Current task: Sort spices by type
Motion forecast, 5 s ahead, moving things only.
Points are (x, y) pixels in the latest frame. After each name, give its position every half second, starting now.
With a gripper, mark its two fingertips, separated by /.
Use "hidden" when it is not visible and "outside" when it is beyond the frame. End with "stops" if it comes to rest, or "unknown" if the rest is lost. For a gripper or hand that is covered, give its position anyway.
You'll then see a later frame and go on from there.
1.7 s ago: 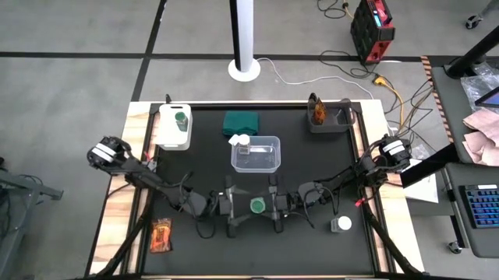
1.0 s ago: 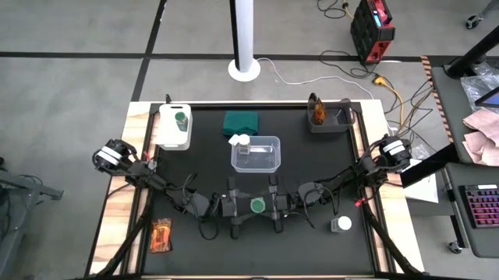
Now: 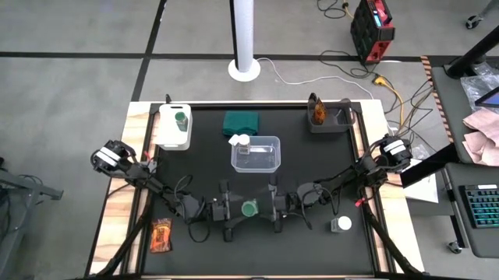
green-capped spice bottle: (250, 208) (247, 204) (248, 203) (249, 202) (247, 200) (232, 183) (195, 141) (180, 130) (173, 125) hidden hidden
left gripper: (249, 196)/(252, 217) (249, 195)/(251, 212) (248, 196)/(250, 211) (247, 195)/(250, 210) (245, 194)/(248, 208) (230, 177)/(234, 190) (192, 134)/(200, 147) (177, 125)/(186, 135) (170, 121)/(179, 132) stops
right gripper: (249, 195)/(251, 215) (246, 195)/(248, 212) (248, 195)/(250, 210) (249, 194)/(250, 209) (249, 191)/(250, 210) (250, 184)/(250, 207) stops

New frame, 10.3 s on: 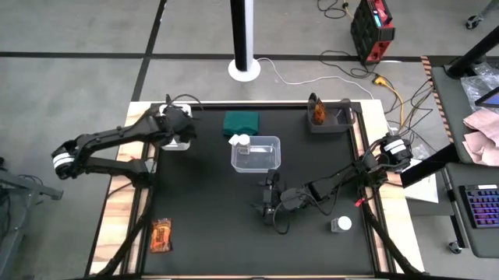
left gripper: (178, 127)/(182, 140) (178, 126)/(182, 141) (178, 125)/(182, 141) (176, 121)/(181, 139) (188, 141)/(191, 159) (198, 159)/(200, 178) (204, 168)/(207, 189) (207, 167)/(212, 192) (210, 163)/(215, 191) stops
right gripper: (253, 184)/(252, 205) (253, 184)/(252, 205) (253, 184)/(252, 205) (253, 184)/(252, 205) (256, 182)/(254, 202) (265, 182)/(264, 202) (289, 189)/(289, 210) (313, 201)/(315, 224) (328, 212)/(331, 236) (331, 214)/(334, 236) (335, 217)/(338, 233)

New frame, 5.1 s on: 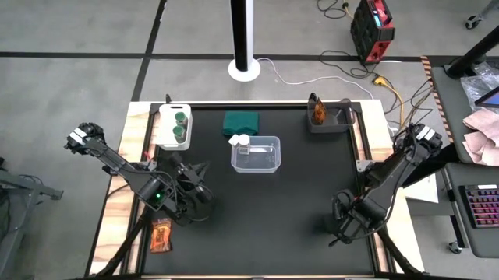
left gripper: (210, 162)/(216, 190) (210, 162)/(216, 190) (210, 162)/(216, 190) (210, 162)/(216, 190) (209, 162)/(215, 190) (206, 162)/(208, 190) (202, 164)/(199, 191) stops
right gripper: (336, 218)/(338, 232) (336, 218)/(338, 232) (318, 203)/(320, 217) (305, 171)/(307, 185) (291, 144)/(292, 158) (270, 142)/(270, 156) (254, 138)/(254, 152) (256, 135)/(256, 149) stops

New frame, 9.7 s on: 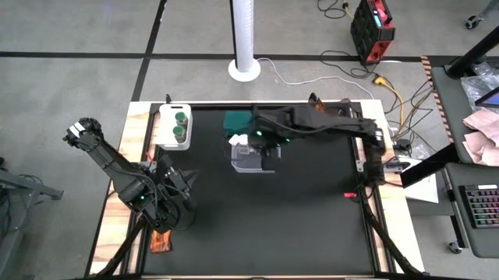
orange spice packet: (161, 236) (161, 236) (161, 236) (161, 236) (161, 236) (161, 236) (162, 237) (207, 212) (224, 196) (232, 182) (242, 175)
left gripper: (200, 170)/(195, 198) (201, 177)/(194, 204) (184, 194)/(188, 215) (168, 210)/(181, 227) (155, 224)/(175, 236) (157, 226)/(172, 235) (161, 230)/(167, 233) (203, 212)/(208, 215) (220, 198)/(225, 201) (228, 185)/(233, 188) (239, 179)/(243, 181)
right gripper: (259, 132)/(259, 154) (275, 156)/(275, 180) (276, 164)/(278, 187) (277, 171)/(281, 194) (278, 177)/(284, 199) (278, 177)/(284, 199) (277, 177)/(283, 199) (274, 184)/(281, 203) (268, 190)/(275, 203) (260, 168)/(263, 182) (249, 163)/(253, 180)

